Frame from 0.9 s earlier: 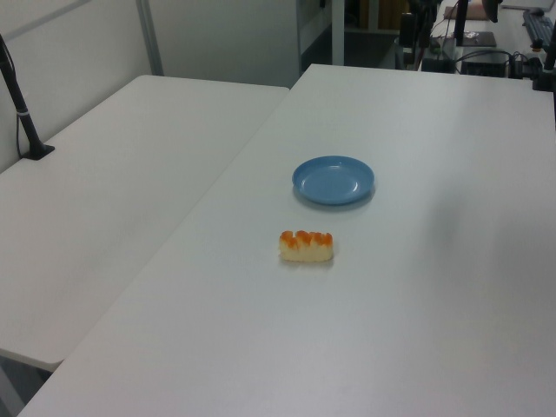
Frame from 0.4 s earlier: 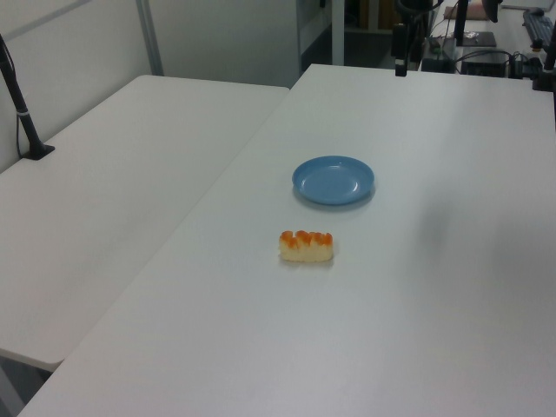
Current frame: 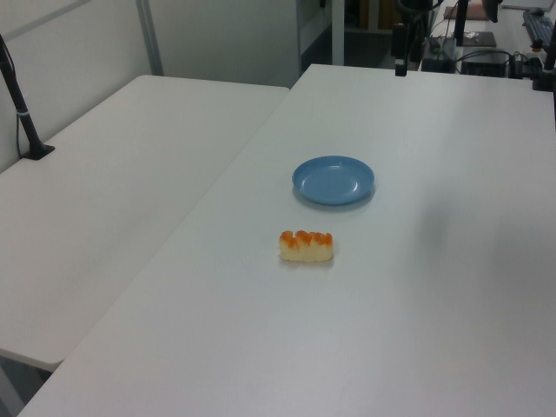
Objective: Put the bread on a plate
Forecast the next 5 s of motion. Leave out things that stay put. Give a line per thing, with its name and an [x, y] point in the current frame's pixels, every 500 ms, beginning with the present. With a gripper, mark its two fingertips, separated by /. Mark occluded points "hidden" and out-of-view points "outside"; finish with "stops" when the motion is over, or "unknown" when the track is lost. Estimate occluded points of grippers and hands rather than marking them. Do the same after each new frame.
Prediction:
bread roll with orange top: [306, 247] [306, 247] [306, 247] [306, 247] [306, 247] [306, 247] [306, 247] [304, 246] [302, 217] [312, 175] [324, 165]
gripper: [415, 62]/[401, 76] [415, 62]/[401, 76] [415, 62]/[401, 76] [401, 73]/[389, 87] [360, 133]/[354, 153] [334, 201]/[330, 227] [314, 232]/[306, 260] [308, 245]/[304, 261] [301, 228]/[297, 238] [315, 170]/[311, 180] [330, 164]/[326, 174]

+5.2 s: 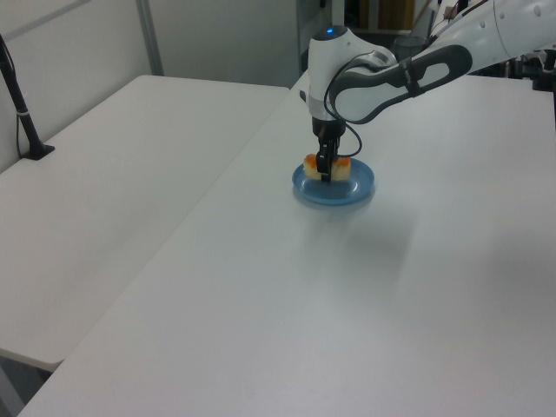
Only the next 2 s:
bread roll with orange top: [327, 168] [328, 179] stops
gripper: [332, 168]/[327, 180] [334, 157]/[325, 178] [367, 87]/[354, 104] [409, 50]/[396, 62] [411, 54]/[398, 66]

